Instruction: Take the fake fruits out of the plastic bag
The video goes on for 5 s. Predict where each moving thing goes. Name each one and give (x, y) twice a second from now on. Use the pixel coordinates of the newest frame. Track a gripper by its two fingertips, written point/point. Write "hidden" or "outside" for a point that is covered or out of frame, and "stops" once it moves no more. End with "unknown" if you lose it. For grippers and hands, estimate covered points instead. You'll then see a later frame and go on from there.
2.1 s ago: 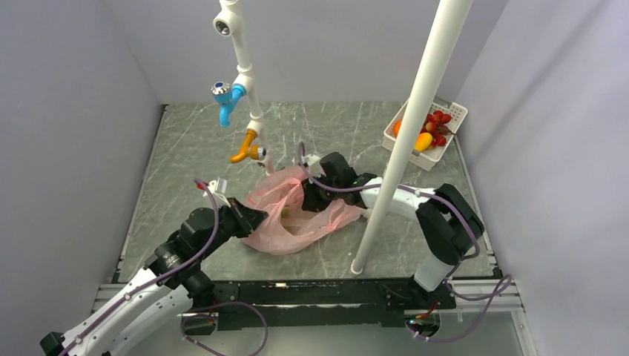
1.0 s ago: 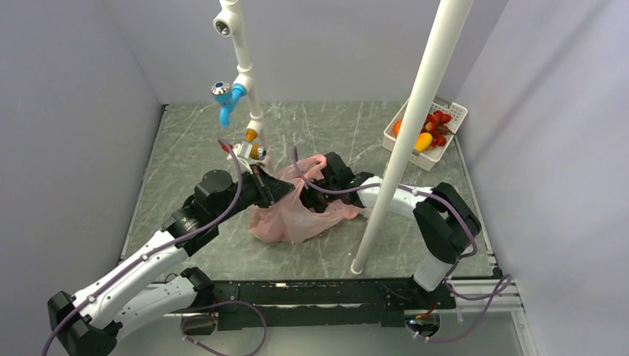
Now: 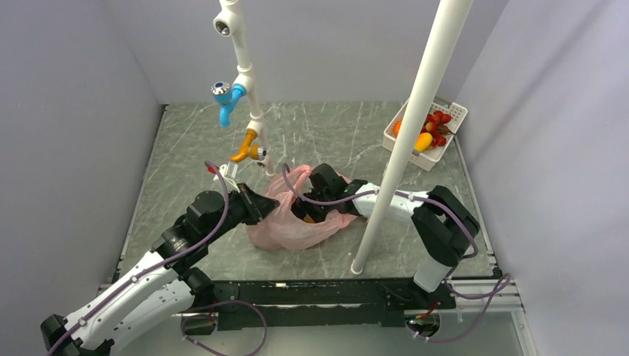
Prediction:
yellow-orange fake mango: (307, 214) (301, 210) (302, 213) (312, 202) (328, 182) (372, 163) (416, 168) (426, 128) (422, 125) stops
robot's right gripper: (296, 233)/(309, 214) (295, 241)/(308, 222) (295, 237)/(306, 220) (298, 212)/(311, 198) (318, 189)/(329, 179) (367, 163)/(387, 163) (413, 160)/(432, 173) (423, 123)/(440, 136) (414, 131)/(435, 147) (406, 167)/(426, 180) (347, 198)/(357, 194)

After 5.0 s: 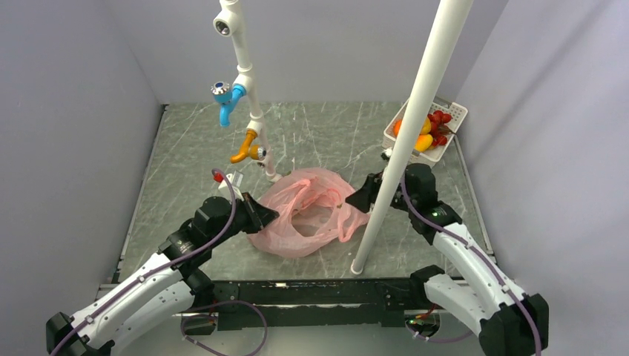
pink plastic bag: (306, 211) (298, 213) (303, 214) (303, 212) (302, 208) (294, 207) (290, 207) (302, 207) (322, 206) (319, 212) (317, 215)
robot's left gripper: (277, 213)/(277, 213) (275, 211)/(275, 211) (274, 205)/(274, 205) (288, 197)/(288, 197) (301, 189)/(301, 189) (291, 198)/(291, 198) (278, 203)/(278, 203) (308, 183)/(308, 183) (310, 183)/(310, 183) (297, 196)/(297, 196) (301, 192)/(301, 192)
robot's right gripper: (346, 199)/(356, 195) (306, 211)/(313, 205) (293, 216)/(302, 206) (287, 221)/(296, 211) (279, 218)/(294, 204) (270, 227)/(287, 211) (263, 230)/(281, 211) (291, 214)/(309, 202) (297, 211)/(314, 197) (299, 235)/(312, 220) (303, 234)/(314, 220)

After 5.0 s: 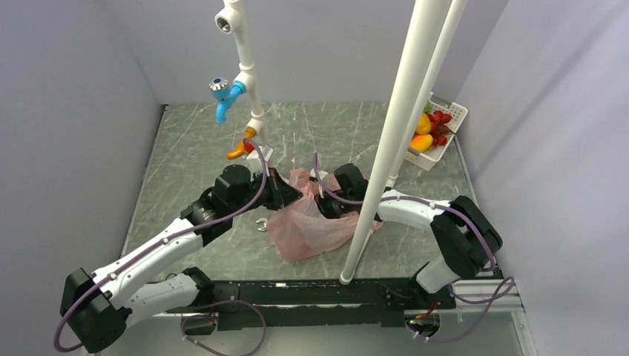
pink plastic bag: (317, 215) (317, 210) (317, 205) (312, 210) (309, 214) (308, 214) (307, 213) (308, 215) (309, 217) (307, 216) (303, 215)
white pipe frame with blue and orange taps: (246, 87) (245, 87) (244, 87) (239, 89) (231, 93) stops
robot's left gripper: (301, 193)/(301, 193) (309, 175)/(309, 175) (315, 163)/(315, 163) (298, 181)/(298, 181) (292, 186)/(298, 187) (268, 204)/(287, 213) (271, 250)/(275, 251) (277, 247)/(281, 247) (277, 253)/(281, 253) (277, 248)/(281, 248) (260, 236)/(268, 235)
robot's right gripper: (302, 234)/(314, 221) (301, 228)/(309, 215) (301, 224)/(311, 211) (295, 241)/(307, 225) (295, 235)/(308, 220) (297, 225)/(309, 211) (295, 225)/(304, 211) (292, 236)/(301, 222) (288, 242)/(297, 226) (284, 244)/(294, 229) (285, 238)/(295, 223)

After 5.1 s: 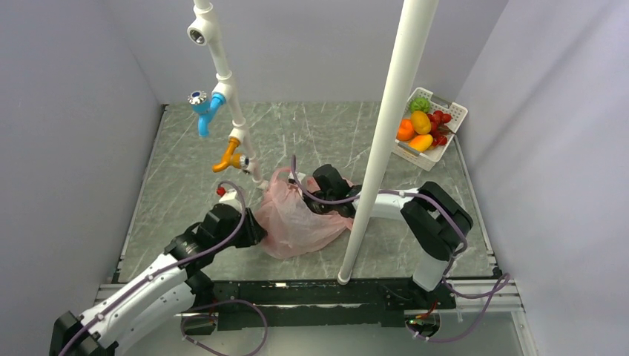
robot's left gripper: (259, 233)/(266, 232) (272, 227)/(276, 227) (272, 228)/(276, 228) (257, 231)/(269, 230) (243, 225)/(262, 224) (247, 222)/(268, 224) (264, 213)/(280, 214) (265, 213)/(265, 213) (265, 225)/(265, 225) (261, 225)/(261, 225) (260, 219)/(260, 219)
robot's right gripper: (284, 237)/(293, 223) (279, 234)/(289, 220) (277, 237)/(287, 219) (277, 244)/(287, 225) (277, 246)/(287, 226) (276, 244)/(287, 225) (282, 244)/(294, 226) (297, 223)/(298, 222) (309, 199)/(310, 199) (307, 210)/(307, 209) (310, 207)/(310, 206)

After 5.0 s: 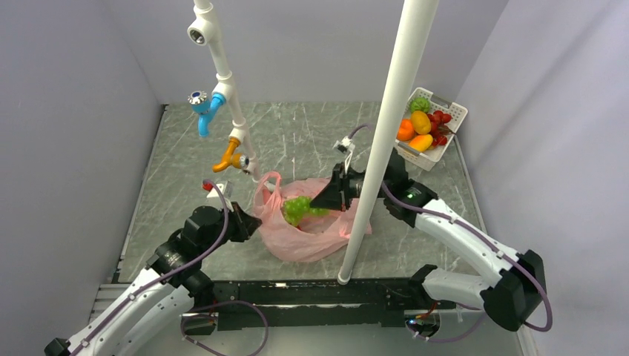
green fake grape bunch: (303, 209) (349, 166) (414, 167) (439, 147) hidden (438, 130) stops
robot's right gripper: (311, 202)/(311, 202) (362, 153)/(363, 153) (419, 165)/(420, 165) (445, 127)/(446, 128) (426, 102)/(449, 114) (394, 153)/(418, 162) (343, 199)/(354, 196) (304, 229)/(312, 225) (288, 233)/(305, 219) (292, 236)/(304, 224) (293, 215)/(296, 212)

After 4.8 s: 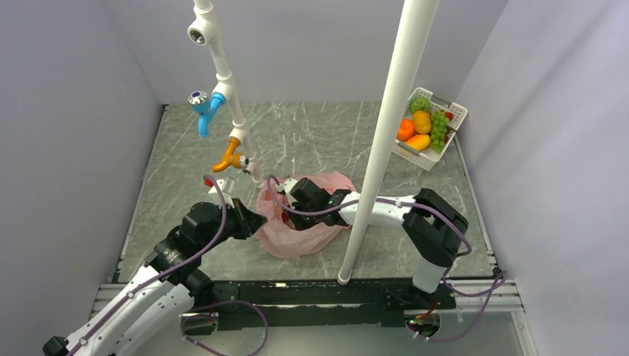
pink plastic bag: (304, 215) (301, 218) (301, 221) (303, 223) (299, 220) (299, 217) (292, 212) (286, 209) (283, 208) (284, 209) (291, 213)
red fake apple: (288, 218) hidden hidden (277, 224) hidden hidden (278, 210) (276, 208) (272, 207) (274, 208) (282, 211)
robot's left gripper: (265, 218)/(265, 218) (262, 223)/(262, 223) (270, 235)/(270, 235) (270, 248)/(270, 248) (268, 221)/(268, 221) (260, 221)/(260, 221) (252, 231)/(252, 231) (251, 223)/(251, 223) (247, 226)/(247, 226) (247, 228)/(247, 228) (249, 241)/(249, 241)
robot's right gripper: (298, 230)/(302, 225) (294, 213)/(298, 209) (307, 239)/(325, 220) (307, 241)/(326, 223) (293, 233)/(305, 223) (287, 217)/(309, 206) (275, 206)/(297, 195) (257, 206)/(277, 193) (252, 207)/(272, 196) (255, 207)/(271, 198) (275, 221)/(289, 209)

